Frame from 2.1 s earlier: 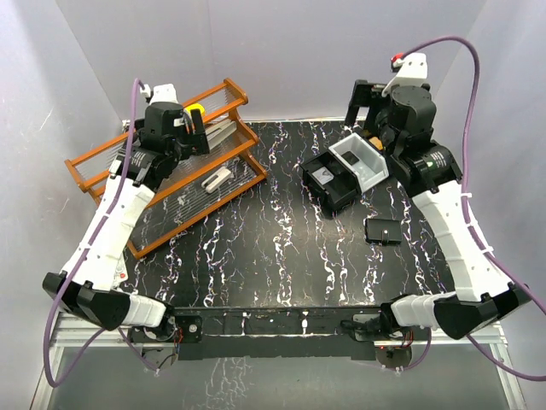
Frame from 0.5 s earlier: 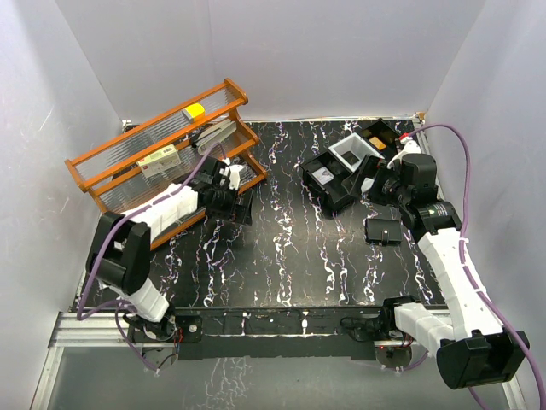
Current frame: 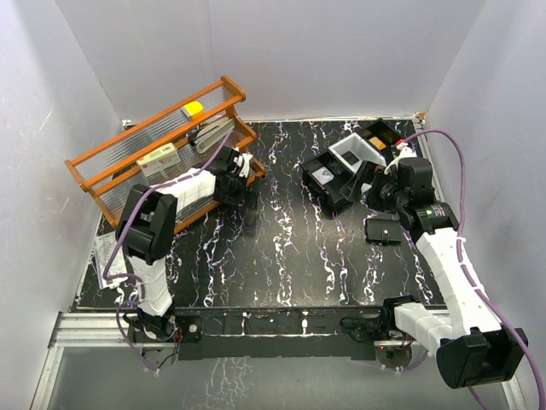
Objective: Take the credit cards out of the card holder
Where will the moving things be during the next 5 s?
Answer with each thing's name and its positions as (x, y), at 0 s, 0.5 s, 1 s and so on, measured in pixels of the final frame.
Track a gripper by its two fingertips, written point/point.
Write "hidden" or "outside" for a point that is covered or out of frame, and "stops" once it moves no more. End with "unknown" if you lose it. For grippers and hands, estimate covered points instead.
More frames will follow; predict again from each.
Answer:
orange wooden rack: (166, 165) (157, 155) (152, 151) (147, 147) stops
black and white three-bin tray: (357, 164) (357, 164) (357, 164) (357, 164) (357, 164) (357, 164) (357, 164) (357, 167) (339, 179) (315, 195) (302, 204)
robot's left gripper: (230, 203)/(255, 208) (220, 190)/(246, 191) (198, 187)/(223, 185) (214, 190)/(239, 187) (182, 171)/(213, 168) (183, 203)/(213, 205) (191, 220)/(217, 222) (191, 220)/(217, 222) (190, 219)/(216, 221) (187, 218)/(215, 220) (185, 217)/(213, 219)
robot's right gripper: (341, 189)/(368, 198) (341, 196)/(369, 205) (341, 200)/(369, 210) (340, 190)/(369, 199) (344, 157)/(371, 167) (338, 171)/(359, 175) (343, 169)/(361, 171) (344, 177)/(354, 177) (327, 186)/(334, 185) (296, 204)/(303, 204) (281, 213)/(288, 213)

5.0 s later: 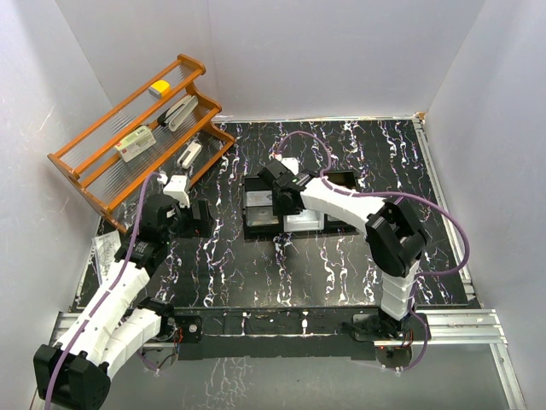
black and white three-bin tray: (301, 204) (291, 202) (287, 202) stops
black card holder: (383, 231) hidden hidden (383, 231) (383, 231) (383, 231) (376, 242) (370, 245) (365, 254) (347, 267) (331, 275)
robot's right gripper: (280, 214)/(287, 213) (269, 213)/(276, 213) (259, 212)/(272, 212) (304, 172)/(333, 177) (379, 195)/(402, 209) (376, 211)/(397, 222) (371, 229)/(389, 241) (372, 213)/(392, 228) (360, 236)/(377, 247) (344, 246)/(359, 259) (326, 265)/(346, 274)

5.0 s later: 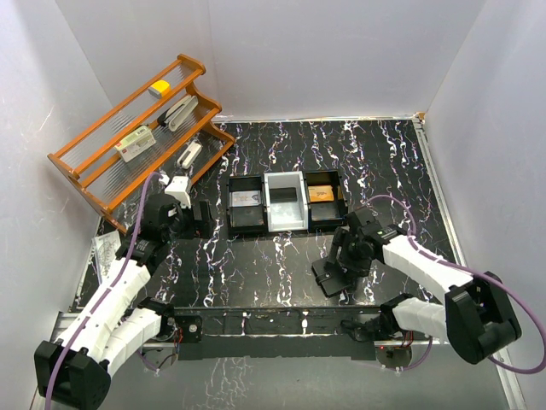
black card holder: (330, 276) (302, 275) (279, 272) (279, 272) (279, 271) (280, 270) (281, 270) (279, 270) (276, 269) stops
robot's left gripper: (186, 220)/(215, 222) (198, 220)/(223, 219) (241, 248)/(262, 248) (257, 261)/(277, 264) (261, 267)/(278, 270) (268, 267)/(275, 269) (259, 264)/(279, 269) (268, 259)/(281, 264) (270, 263)/(276, 266) (272, 264)/(274, 264) (262, 263)/(273, 268)
robot's right gripper: (326, 266)/(345, 274) (300, 265)/(314, 271) (282, 264)/(294, 272) (286, 262)/(299, 270) (284, 262)/(297, 269) (284, 263)/(296, 269) (289, 265)/(294, 267) stops

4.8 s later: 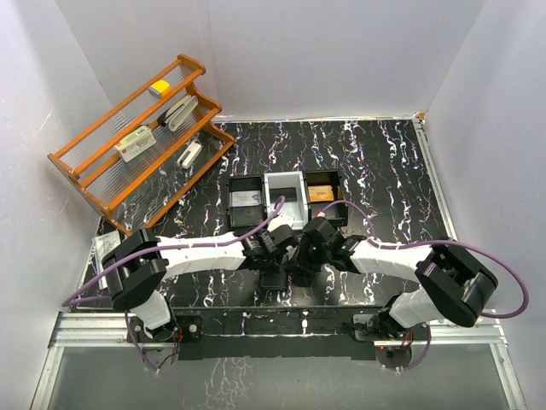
robot's left gripper: (270, 264)/(271, 264) (263, 264)/(274, 269) (270, 267)/(271, 268) (266, 266)/(274, 270) (259, 271)/(268, 276) (259, 269)/(261, 270) (245, 263)/(260, 268) (260, 263)/(273, 268) (257, 264)/(262, 266) (232, 271)/(236, 272) (241, 268)/(257, 272)

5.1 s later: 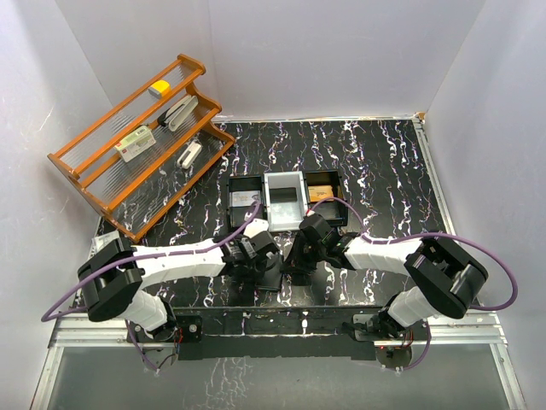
black card holder: (270, 272) (271, 272) (271, 271) (276, 270) (277, 268) (281, 263) (282, 264) (275, 267) stops
robot's left gripper: (242, 268)/(256, 272) (247, 268)/(252, 269) (255, 267)/(257, 267) (270, 257)/(271, 257) (269, 256)/(271, 256) (275, 254)/(277, 255) (275, 253)/(276, 253) (246, 266)/(248, 266) (236, 270)/(238, 270) stops
robot's right gripper: (282, 269)/(284, 270) (281, 269)/(284, 270) (276, 263)/(287, 266) (271, 261)/(290, 267) (270, 258)/(291, 263) (279, 256)/(300, 261) (292, 256)/(314, 261) (282, 254)/(298, 257) (275, 255)/(294, 258) (271, 257)/(290, 259) (267, 258)/(285, 261)

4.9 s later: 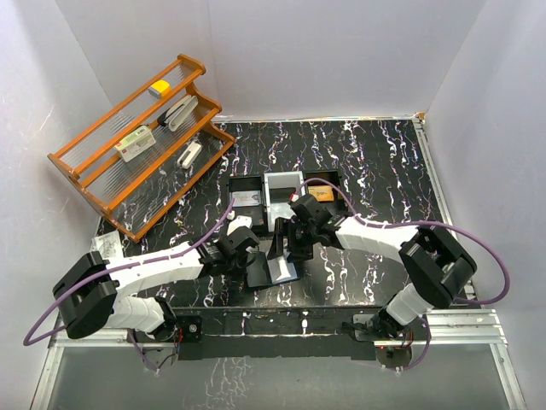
robot's left gripper: (240, 269)/(242, 269) (240, 269)/(242, 269) (241, 272)/(243, 272) (240, 273)/(247, 273) (240, 272)/(260, 269) (239, 270)/(260, 264) (245, 273)/(254, 271) (249, 271)/(256, 270) (251, 270)/(257, 269) stops
robot's right gripper: (268, 257)/(287, 260) (260, 256)/(274, 259) (250, 263)/(262, 266) (257, 272)/(268, 276) (264, 269)/(269, 272) (265, 271)/(270, 273) (267, 270)/(273, 272) (281, 242)/(296, 246) (286, 255)/(301, 258) (291, 259)/(298, 261) (291, 259)/(303, 261)

